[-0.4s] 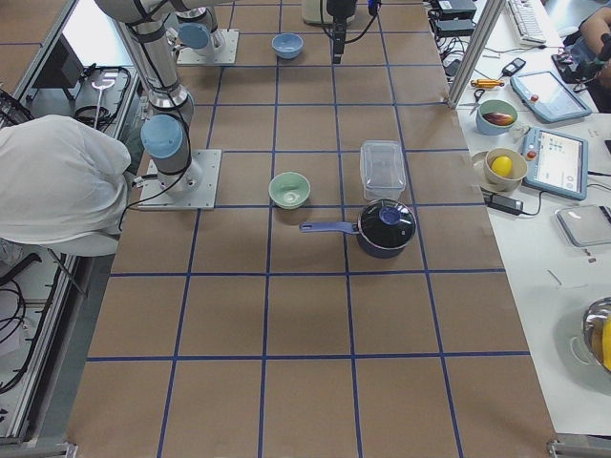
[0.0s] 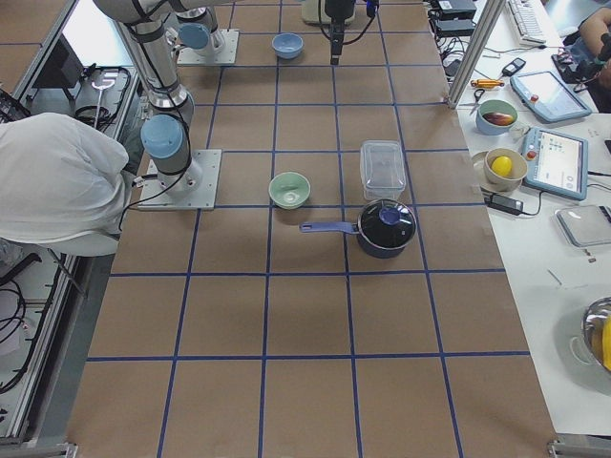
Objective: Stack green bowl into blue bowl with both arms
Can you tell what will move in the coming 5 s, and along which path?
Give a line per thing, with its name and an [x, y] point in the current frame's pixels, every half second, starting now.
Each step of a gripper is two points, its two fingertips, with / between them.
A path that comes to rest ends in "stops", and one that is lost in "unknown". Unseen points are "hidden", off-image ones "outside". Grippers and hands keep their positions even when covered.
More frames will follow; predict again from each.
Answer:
blue bowl: [287, 45] [287, 45] [287, 45] [288, 45] [292, 45] [299, 51] [311, 65] [324, 79] [333, 89] [336, 94] [337, 95]
left gripper: outside outside outside [293, 61]/[293, 54] [294, 57]/[294, 53] [300, 60]/[300, 57] [315, 72]/[314, 70] [329, 85]/[327, 83] [340, 92]/[337, 90] [347, 92]/[342, 90] [353, 59]/[350, 56]
right gripper: [335, 65]/[335, 61] [334, 65]/[334, 61] [334, 66]/[334, 62] [333, 66]/[333, 62] [333, 67]/[333, 63] [329, 84]/[329, 79] [320, 129]/[321, 123] [311, 174]/[313, 168] [302, 202]/[304, 195] [292, 209]/[293, 201] [299, 204]/[299, 199]

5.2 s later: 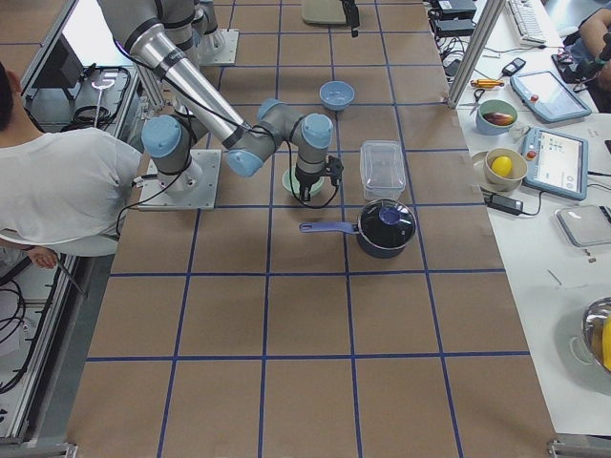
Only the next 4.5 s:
green bowl: [303, 182] [319, 134] [331, 98] [334, 96] stops
right gripper: [305, 200]/[305, 197] [318, 150]/[318, 146] [328, 112]/[328, 108] [332, 107]/[332, 104] [335, 103]/[336, 100] [336, 93]/[337, 88] [337, 82]/[338, 77] [332, 70]/[332, 65] [327, 67]/[327, 62] [323, 73]/[323, 68]

